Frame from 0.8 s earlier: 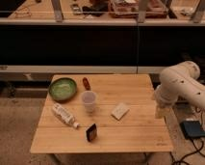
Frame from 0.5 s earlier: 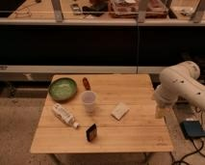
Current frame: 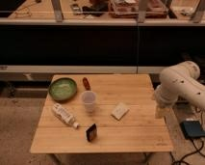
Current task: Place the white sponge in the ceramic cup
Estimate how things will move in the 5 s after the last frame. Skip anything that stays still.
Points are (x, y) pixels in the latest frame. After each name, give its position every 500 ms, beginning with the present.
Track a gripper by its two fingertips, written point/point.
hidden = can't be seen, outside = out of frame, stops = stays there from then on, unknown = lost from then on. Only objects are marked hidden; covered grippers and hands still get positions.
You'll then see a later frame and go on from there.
robot's right gripper: (157, 117)/(153, 98) (158, 117)/(153, 98) (158, 117)/(153, 98) (158, 117)/(153, 98) (154, 109)/(147, 91) (146, 97)/(137, 80) (142, 97)/(132, 80) (132, 97)/(121, 82) (131, 99)/(120, 84) (130, 108)/(118, 95) (128, 109)/(115, 98)

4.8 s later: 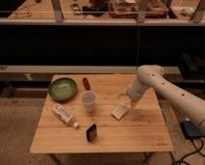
white sponge: (120, 111) (120, 111) (120, 111) (120, 111) (120, 111) (122, 107) (121, 92) (108, 80) (92, 81) (87, 90) (87, 94)
robot's right gripper: (130, 109)/(118, 97) (125, 107)/(113, 96) (128, 111)/(115, 100) (125, 116)/(112, 105) (121, 113)/(116, 109) (122, 108)/(121, 107) (123, 91)/(122, 90) (108, 78)/(107, 77) (92, 79)/(91, 79) (87, 90)/(86, 89) (88, 93)/(85, 92)

